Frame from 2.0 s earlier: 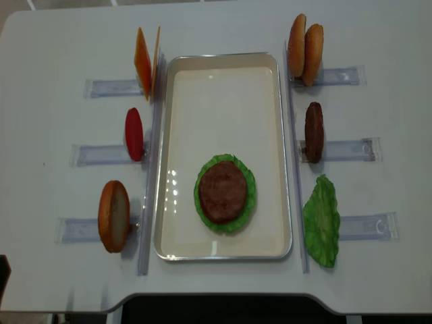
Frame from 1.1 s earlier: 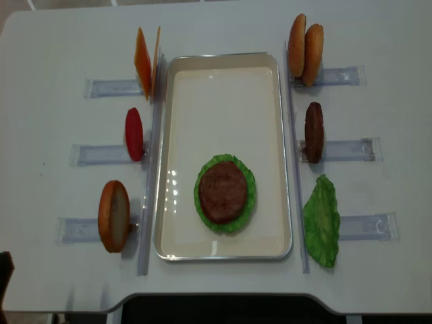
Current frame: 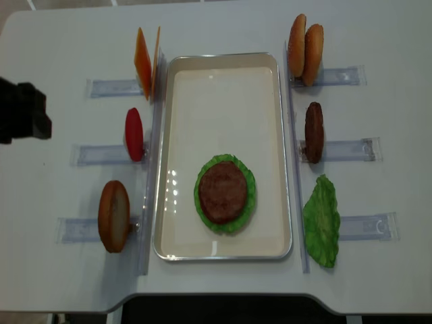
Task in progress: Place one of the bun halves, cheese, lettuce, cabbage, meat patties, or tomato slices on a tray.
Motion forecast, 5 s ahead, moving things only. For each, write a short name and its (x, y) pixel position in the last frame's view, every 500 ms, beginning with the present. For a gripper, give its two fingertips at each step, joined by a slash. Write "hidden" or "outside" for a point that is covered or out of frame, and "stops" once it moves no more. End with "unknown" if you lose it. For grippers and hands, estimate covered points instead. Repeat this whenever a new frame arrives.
black robot gripper: (47, 138)/(51, 123) (28, 60)/(64, 55) (57, 26)/(88, 22) (75, 32)/(104, 26) (100, 36)/(128, 29) (132, 36)/(161, 29) (141, 35)/(170, 30) (143, 50)/(171, 47) (144, 61)/(171, 58) (146, 64)/(168, 63) (153, 63)/(159, 63)

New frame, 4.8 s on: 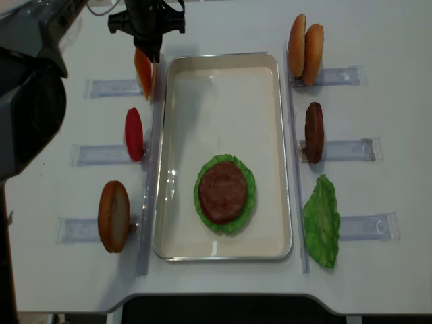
orange cheese slice: (155, 64) (155, 64) (180, 41) (223, 31) (231, 73) (234, 123) (230, 160) (224, 170) (219, 177) (220, 178) (222, 180)
black robot gripper: (153, 63)/(158, 63) (154, 63)/(160, 63) (177, 41)/(181, 39) (217, 25)/(221, 23) (225, 69)/(228, 68) (228, 120)/(229, 121) (225, 157)/(225, 159) (219, 169)/(218, 171) (214, 176)/(214, 178) (216, 177)/(215, 179) (217, 179)/(216, 181)

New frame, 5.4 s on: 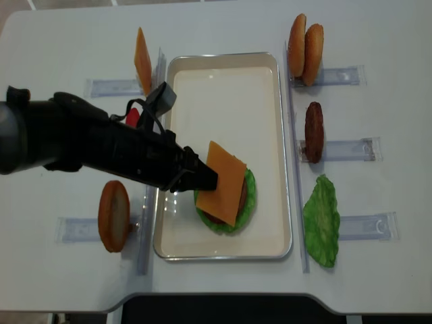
orange cheese slice: (221, 184) (217, 184) (215, 184) stops
black robot gripper: (217, 182)/(216, 184) (211, 182)/(211, 184) (210, 180)/(209, 183) (209, 180)/(207, 182) (212, 174)/(200, 186) (215, 119)/(204, 129) (180, 89)/(171, 98) (111, 89)/(103, 96) (66, 114)/(66, 110) (49, 176)/(56, 164) (37, 249)/(49, 229)

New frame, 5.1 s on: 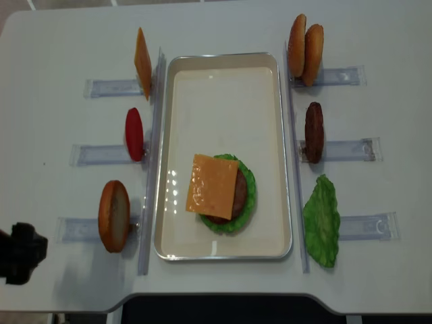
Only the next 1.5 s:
black robot gripper: (34, 266)/(47, 244) (26, 297)/(37, 253) (2, 294)/(20, 255) (0, 297)/(14, 257)

